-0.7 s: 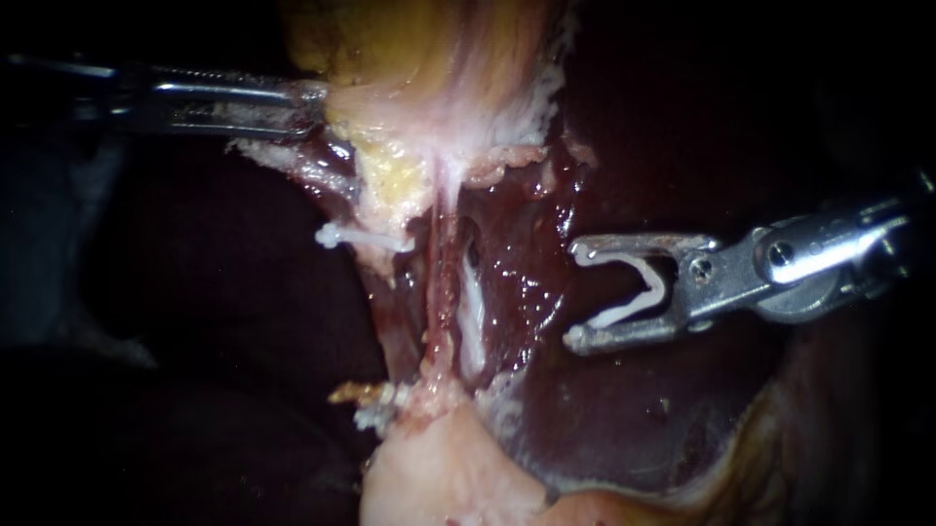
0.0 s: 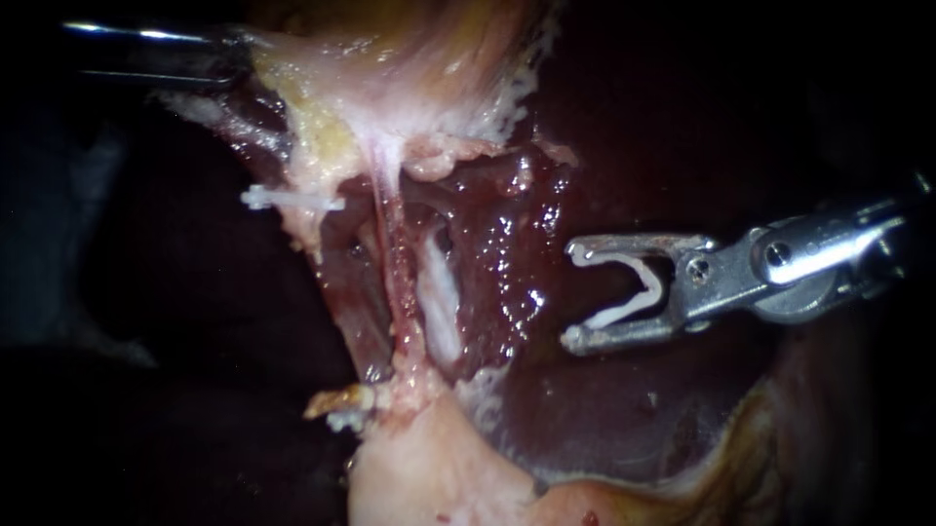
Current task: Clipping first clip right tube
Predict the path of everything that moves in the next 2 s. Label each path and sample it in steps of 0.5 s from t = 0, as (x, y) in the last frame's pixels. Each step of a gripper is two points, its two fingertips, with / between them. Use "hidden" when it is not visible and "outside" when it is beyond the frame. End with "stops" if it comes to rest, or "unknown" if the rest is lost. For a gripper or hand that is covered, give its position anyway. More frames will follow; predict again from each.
white surgical clip: (619, 291) (547, 327) (465, 346) (414, 355) (395, 400)
thin red tissue tube: (398, 267) (399, 269) (403, 270) (404, 269) (392, 288)
right gripper: (570, 251)/(563, 340) (496, 292)/(487, 380) (424, 310)/(410, 392) (369, 328)/(360, 402) (342, 373)/(338, 451)

